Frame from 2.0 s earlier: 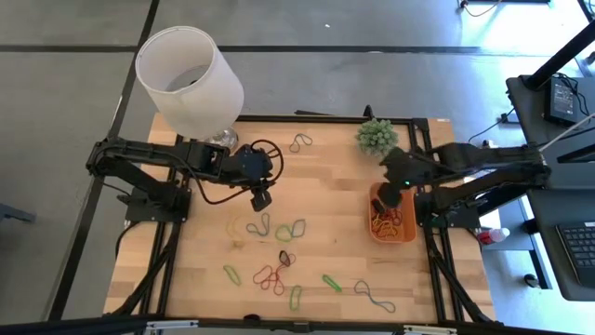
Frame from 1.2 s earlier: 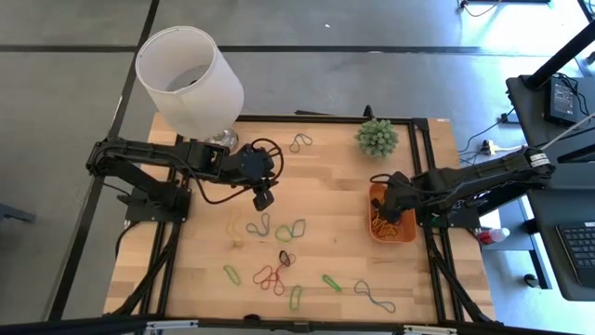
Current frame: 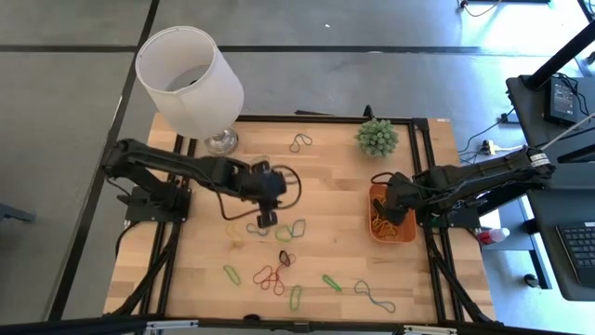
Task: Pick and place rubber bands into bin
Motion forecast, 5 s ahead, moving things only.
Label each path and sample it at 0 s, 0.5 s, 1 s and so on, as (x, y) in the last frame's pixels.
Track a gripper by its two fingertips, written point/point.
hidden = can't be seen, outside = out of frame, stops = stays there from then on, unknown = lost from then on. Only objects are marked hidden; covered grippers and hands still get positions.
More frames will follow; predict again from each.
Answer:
red rubber band: (265, 276) (265, 276) hidden hidden hidden hidden hidden (327, 193) (332, 189) hidden hidden
robot's left gripper: (281, 195)/(282, 202) (281, 239)/(283, 245) (262, 265)/(265, 271) (260, 269)/(260, 269) (265, 247)/(265, 247) (284, 202)/(284, 202) (320, 183)/(320, 183) (327, 184)/(327, 184) (324, 181)/(324, 186) (299, 163)/(300, 172) (284, 184)/(284, 189)
robot's right gripper: (393, 208)/(400, 201) (394, 209)/(399, 200) (389, 208)/(392, 199) (387, 209)/(389, 199) (381, 209)/(384, 200) (338, 205)/(338, 193) (316, 198)/(318, 185) (315, 183)/(316, 179) (320, 178)/(320, 178) (368, 171)/(368, 171) (392, 198)/(392, 198)

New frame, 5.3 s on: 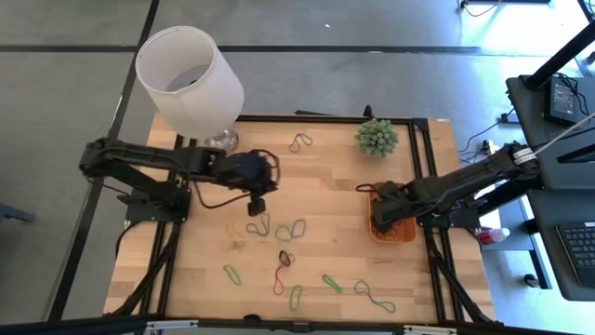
robot's left gripper: (277, 186)/(278, 189) (257, 185)/(257, 188) (257, 188)/(257, 190) (264, 199)/(264, 201) (260, 210)/(259, 211) (259, 212)/(259, 213) (257, 218)/(257, 219) (254, 222)/(254, 223) (245, 218)/(245, 219) stops
robot's right gripper: (390, 214)/(390, 214) (389, 221)/(393, 218) (389, 221)/(397, 215) (381, 233)/(382, 230) (384, 255)/(384, 255) (370, 294)/(376, 289) (372, 312)/(380, 308) (379, 310)/(379, 309) (375, 301)/(376, 301) (373, 300)/(378, 295) (379, 303)/(381, 302)

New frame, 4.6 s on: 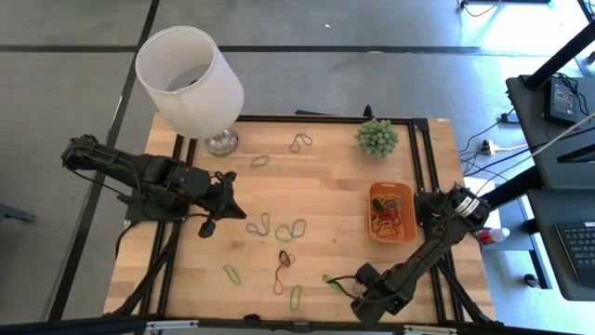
robot's left gripper: (246, 217)/(246, 218) (247, 215)/(246, 216) (247, 215)/(247, 216) (247, 214)/(247, 215) (253, 200)/(253, 200) (255, 184)/(255, 185) (254, 174)/(254, 175) (254, 175)/(255, 175) (250, 177)/(250, 178) (239, 183)/(239, 183) (227, 190)/(227, 190)
robot's right gripper: (374, 300)/(380, 295) (379, 304)/(380, 303) (363, 293)/(363, 292) (360, 252)/(361, 252) (378, 206)/(378, 206) (398, 196)/(398, 196) (391, 204)/(392, 203) (385, 201)/(391, 200) (350, 189)/(350, 189) (314, 215)/(314, 214) (282, 219)/(283, 218)

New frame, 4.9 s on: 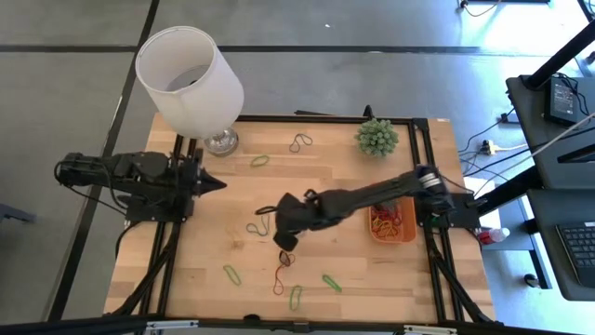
light green rubber band: hidden hidden hidden hidden hidden hidden hidden (285, 221) (338, 210) (380, 204) (384, 203)
robot's left gripper: (228, 186)/(228, 186) (226, 194)/(226, 194) (226, 195)/(226, 195) (233, 203)/(233, 203) (236, 205)/(236, 205) (236, 204)/(236, 204) (236, 204)/(236, 204) (236, 204)/(236, 204) (240, 201)/(240, 201) (260, 198)/(260, 198) (269, 195)/(269, 195)
robot's right gripper: (287, 220)/(288, 219) (281, 230)/(284, 223) (285, 230)/(286, 230) (284, 225)/(284, 225) (282, 230)/(283, 225) (278, 230)/(279, 221) (283, 226)/(283, 223) (275, 222)/(275, 221) (342, 203)/(342, 203) (393, 204)/(393, 204) (397, 211)/(403, 207)

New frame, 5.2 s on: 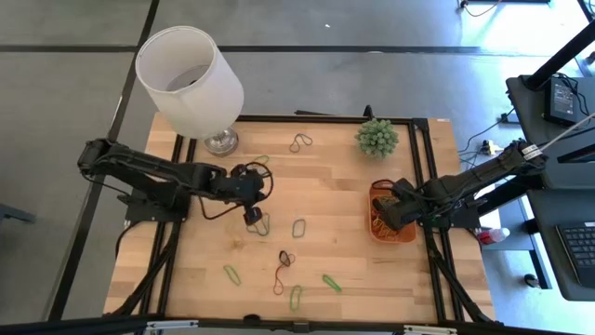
light green rubber band: (384, 203) (384, 203) (384, 203) hidden hidden (397, 221) stops
yellow rubber band: (233, 229) (233, 229) (233, 229) (241, 225) (249, 221) (267, 209) (281, 209) (282, 212) (280, 215) (281, 218) hidden
robot's left gripper: (266, 196)/(266, 197) (227, 210)/(232, 213) (223, 213)/(232, 217) (228, 220)/(231, 222) (246, 208)/(246, 208) (267, 195)/(267, 195) (286, 200)/(286, 200) (275, 202)/(275, 202) (252, 194)/(252, 194) (239, 198)/(239, 199) (237, 202)/(237, 202)
robot's right gripper: (396, 212)/(405, 205) (395, 211)/(405, 203) (392, 212)/(402, 204) (390, 215)/(399, 207) (374, 212)/(381, 202) (330, 205)/(333, 189) (294, 206)/(297, 190) (283, 210)/(285, 201) (282, 210)/(284, 205) (281, 211)/(283, 206) (284, 223)/(287, 212)

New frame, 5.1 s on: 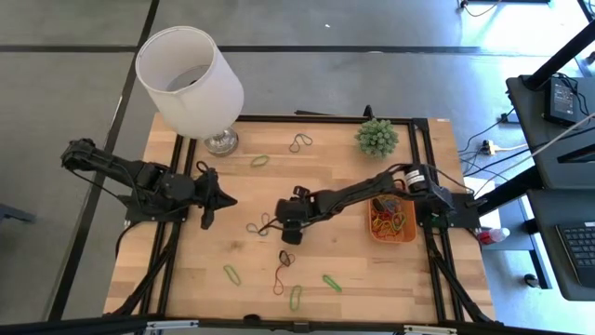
twisted teal rubber band: (259, 225) (259, 225) (259, 225) (259, 225) (259, 225) (259, 225) hidden hidden hidden hidden (287, 209)
robot's left gripper: (237, 203)/(237, 203) (237, 203)/(237, 203) (242, 213)/(242, 213) (260, 216)/(260, 216) (262, 220)/(262, 220) (262, 220)/(262, 220) (259, 224)/(260, 226) (261, 232)/(260, 240) (264, 236)/(264, 236) (276, 224)/(276, 224) (286, 219)/(286, 219)
robot's right gripper: (284, 221)/(287, 211) (287, 216)/(287, 216) (315, 196)/(315, 196) (374, 199)/(374, 199) (394, 215)/(394, 215) (392, 217)/(399, 211) (383, 194)/(389, 186) (381, 194)/(387, 186) (376, 195)/(381, 186) (334, 206)/(336, 192) (296, 218)/(296, 204)

